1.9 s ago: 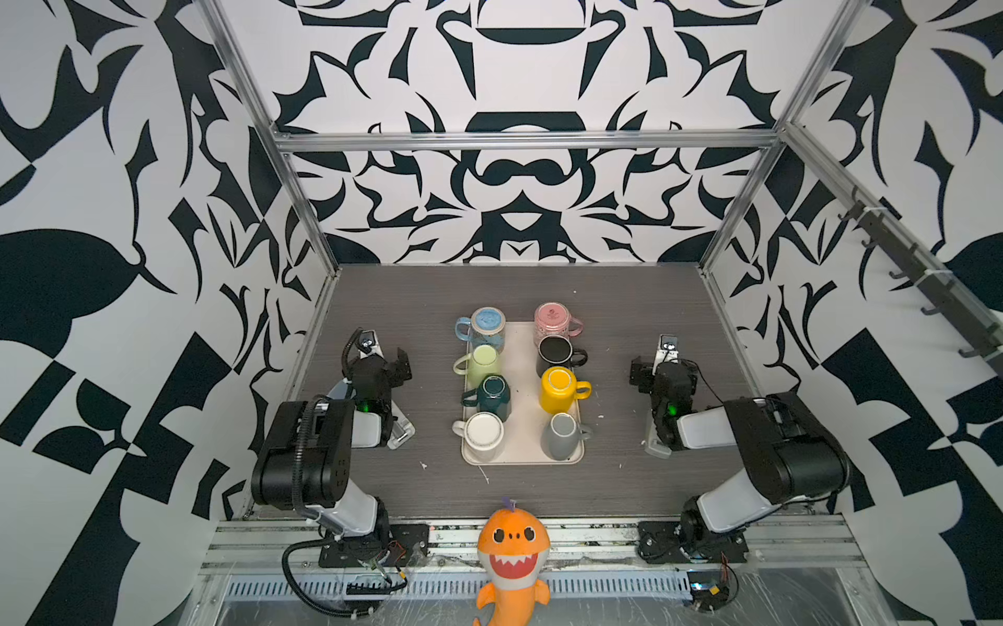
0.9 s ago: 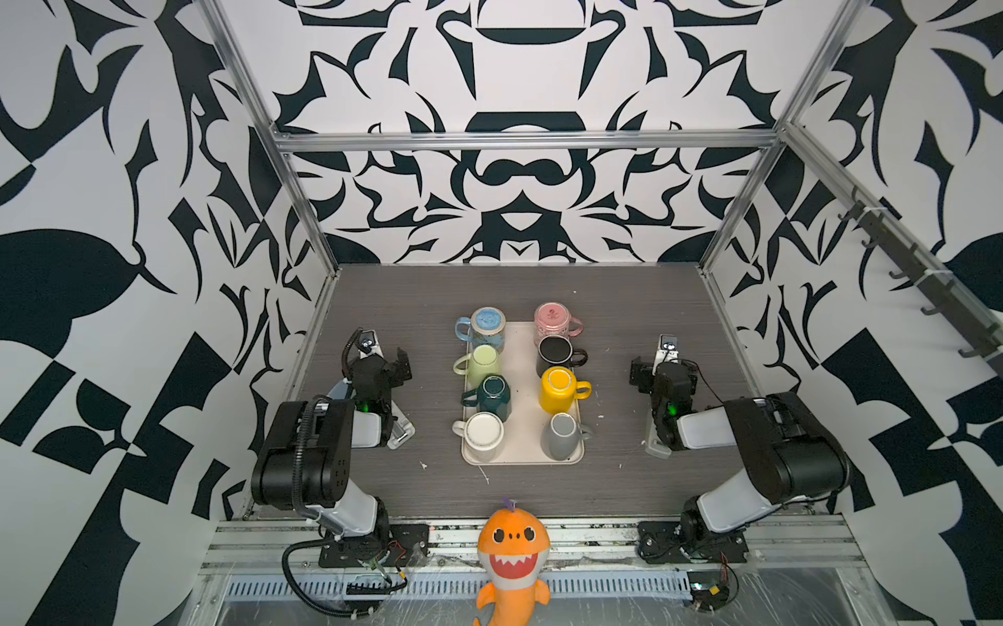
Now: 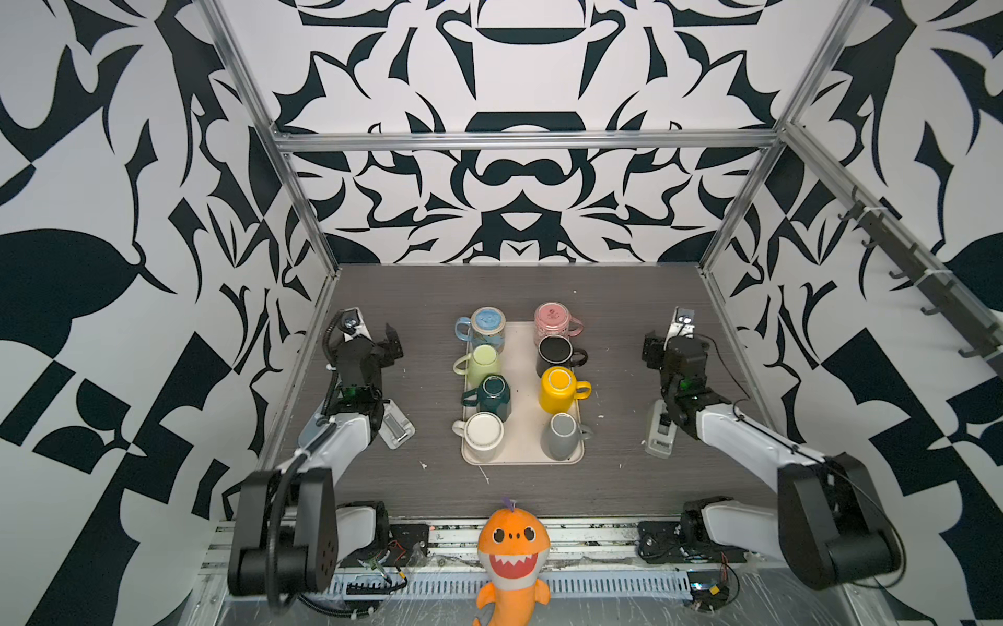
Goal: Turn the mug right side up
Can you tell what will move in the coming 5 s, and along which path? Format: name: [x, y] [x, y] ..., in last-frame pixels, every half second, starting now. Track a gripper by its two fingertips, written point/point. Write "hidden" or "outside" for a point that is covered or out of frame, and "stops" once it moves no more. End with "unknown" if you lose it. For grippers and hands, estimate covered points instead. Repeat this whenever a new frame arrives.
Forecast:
robot's left gripper: [344, 337]/[386, 326] [339, 332]/[376, 313] [343, 344]/[376, 319] [344, 339]/[376, 314] [344, 339]/[376, 314] [342, 342]/[375, 316] [341, 343]/[374, 317] [336, 344]/[370, 317] stops
robot's right gripper: [655, 333]/[691, 339] [626, 317]/[644, 329] [595, 324]/[600, 339] [580, 318]/[579, 331] [576, 310]/[575, 323] [575, 310]/[572, 322] [573, 309]/[571, 321] [573, 312]/[570, 320] [568, 310]/[567, 312] [566, 307]/[566, 308] [560, 305]/[560, 305]

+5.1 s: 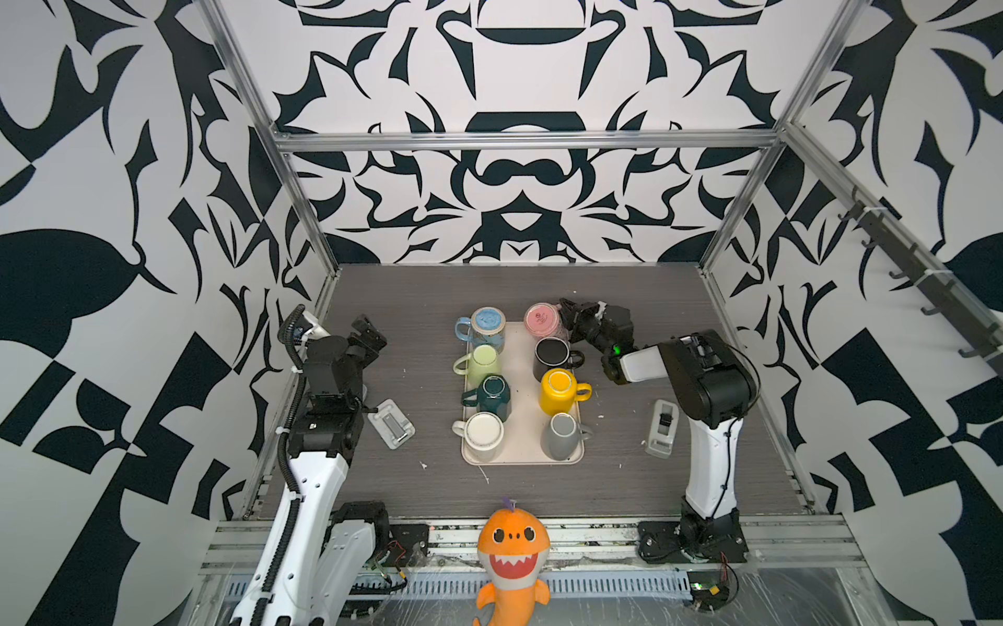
pink mug: [547, 321] [544, 320] [544, 317] [545, 307] [542, 300] [538, 300] [537, 295] [533, 292] [521, 296] stops
robot's left gripper: [329, 344]/[364, 316] [329, 343]/[363, 316] [329, 343]/[364, 316] [330, 343]/[364, 316] [348, 329]/[381, 308] [386, 294]/[416, 283] [427, 270]/[455, 276] [444, 287]/[471, 304] [469, 301]/[491, 319] [475, 308]/[494, 323] [478, 310]/[491, 321]
robot's right gripper: [559, 303]/[559, 304] [556, 299]/[556, 300] [553, 293]/[553, 293] [549, 287]/[549, 287] [541, 269]/[542, 269] [522, 300]/[523, 300] [510, 309]/[511, 308] [507, 309]/[507, 308] [493, 318]/[493, 318] stops

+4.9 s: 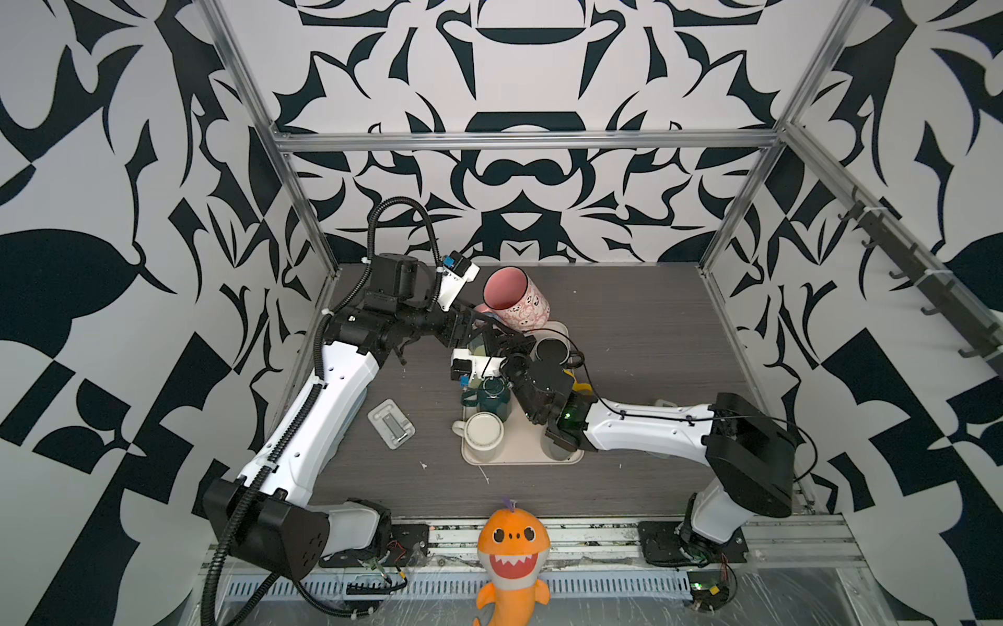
pink mug: [514, 299] [512, 300] [509, 294] [503, 292] [487, 286] [462, 279] [441, 281] [424, 284] stops
robot's left gripper: [477, 309]/[493, 323] [482, 313]/[490, 320] [484, 314]/[488, 319] [482, 313]/[487, 317] [464, 304]/[471, 307] [446, 293]/[453, 295] [417, 284]/[424, 284] [412, 296]/[419, 296] stops
robot's right gripper: [489, 319]/[489, 318] [487, 321]/[488, 320] [488, 319]/[489, 319] [486, 321]/[488, 316] [496, 315]/[508, 300] [533, 319]/[559, 302] [556, 336]/[598, 318] [562, 344]/[603, 329] [562, 345]/[602, 332] stops

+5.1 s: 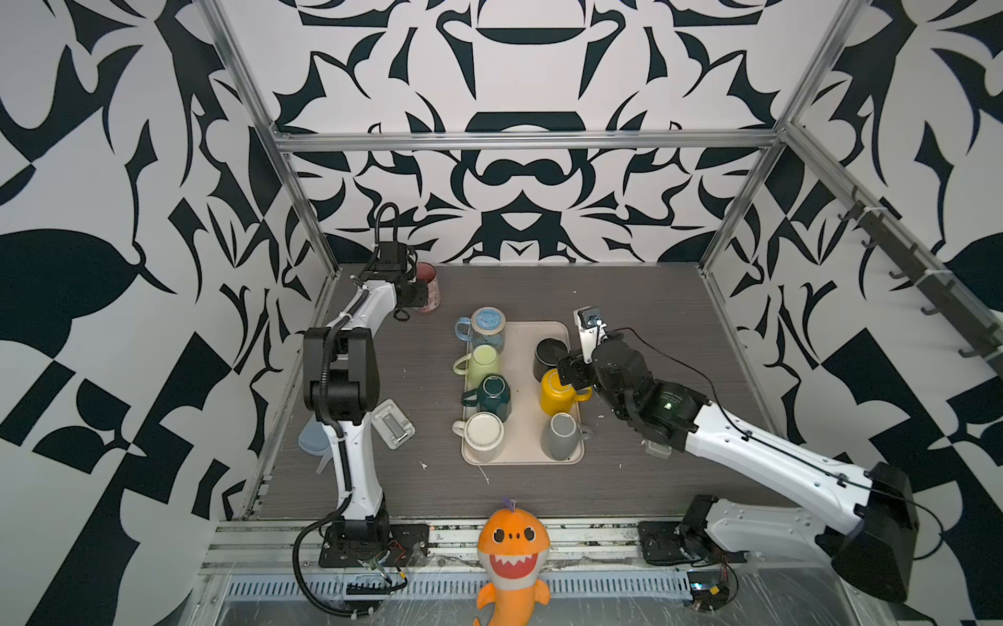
robot's left gripper: [411, 295]/[422, 294] [404, 290]/[424, 289] [403, 277]/[421, 265] [433, 332]/[432, 311] [454, 333]/[448, 315] [462, 333]/[456, 317] [463, 329]/[458, 314] [466, 326]/[461, 312] [466, 324]/[462, 312] stops

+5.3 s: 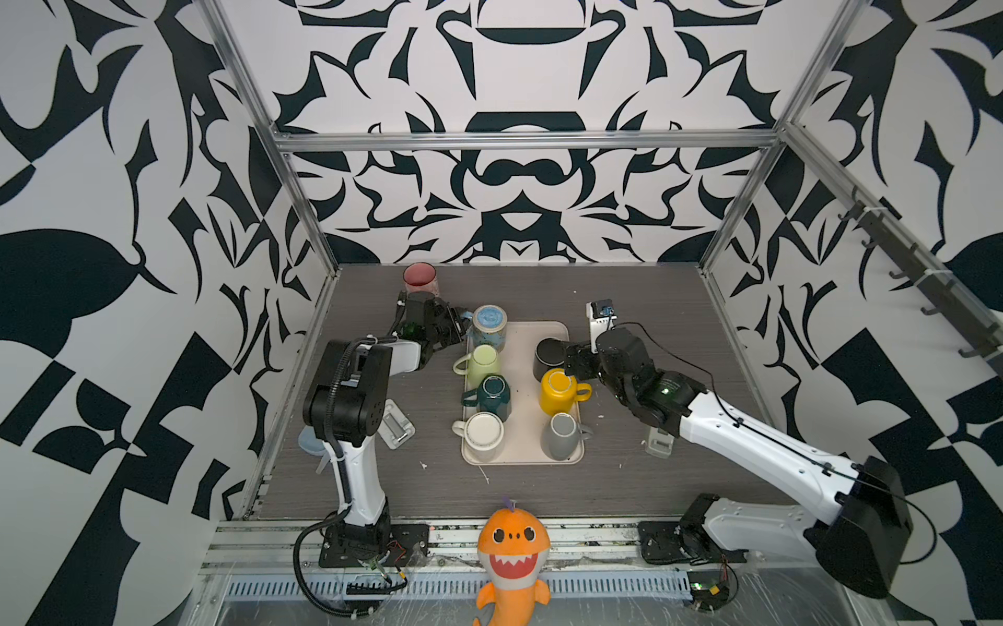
blue mug with yellow interior: [487, 327] [485, 323] [482, 319] [479, 313] [481, 304] [483, 295] [484, 290] [488, 288] [497, 285] [500, 288] [505, 286]
robot's left gripper: [469, 315]/[466, 308] [470, 305]/[467, 299] [472, 296]/[470, 290] [475, 285]/[475, 279] [483, 276]/[485, 271] [498, 274]/[501, 272] [512, 295]/[517, 296] [525, 312]/[529, 316] stops
robot's right gripper: [564, 342]/[602, 336] [564, 344]/[602, 338] [564, 344]/[602, 338] [562, 346]/[599, 340] [561, 347]/[598, 341] [562, 346]/[597, 340] [559, 318]/[592, 313] [549, 299]/[578, 293] [540, 287]/[565, 281] [533, 296]/[555, 292] [532, 302]/[552, 298]

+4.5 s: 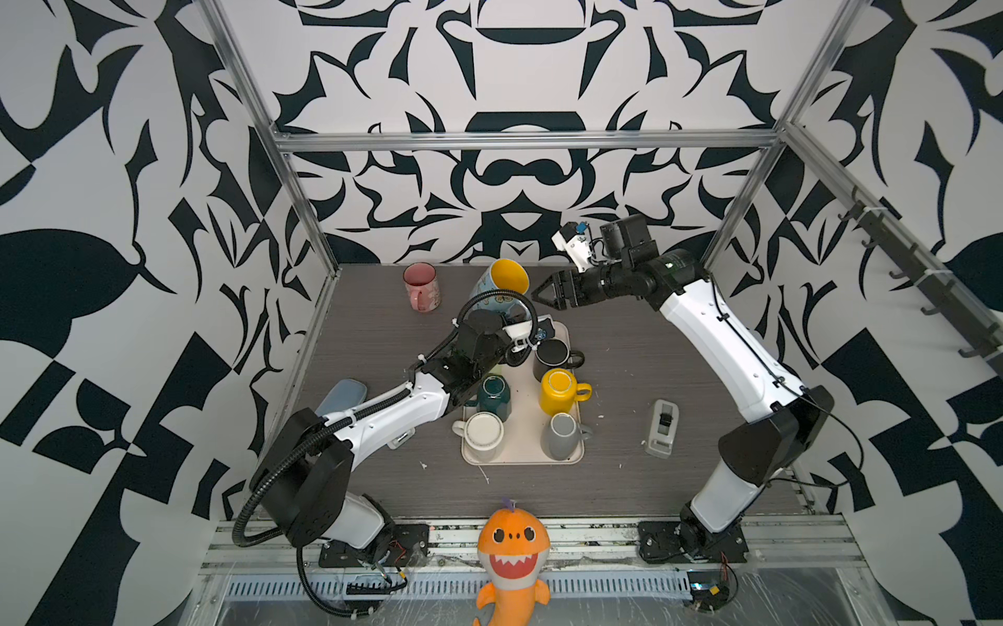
blue mug with yellow interior: [500, 288] [505, 286] [511, 286] [515, 288] [518, 287] [523, 284] [533, 287] [535, 288] [522, 287] [496, 289] [484, 289]
robot's left gripper: [525, 314]/[527, 319] [529, 309]/[531, 314] [531, 315]/[533, 320] [532, 319]/[534, 324] [531, 319]/[533, 324] [529, 311]/[533, 324] [522, 303]/[529, 322] [495, 269]/[510, 286] [449, 271]/[471, 284] [411, 281]/[436, 284] [416, 294]/[441, 296]
robot's right gripper: [532, 297]/[554, 293] [532, 302]/[552, 299] [527, 307]/[546, 304] [526, 311]/[536, 310] [531, 313]/[535, 312] [534, 308]/[539, 307] [539, 301]/[544, 300] [542, 305]/[548, 304] [523, 293]/[528, 292] [500, 298]/[505, 297] [485, 296]/[490, 295]

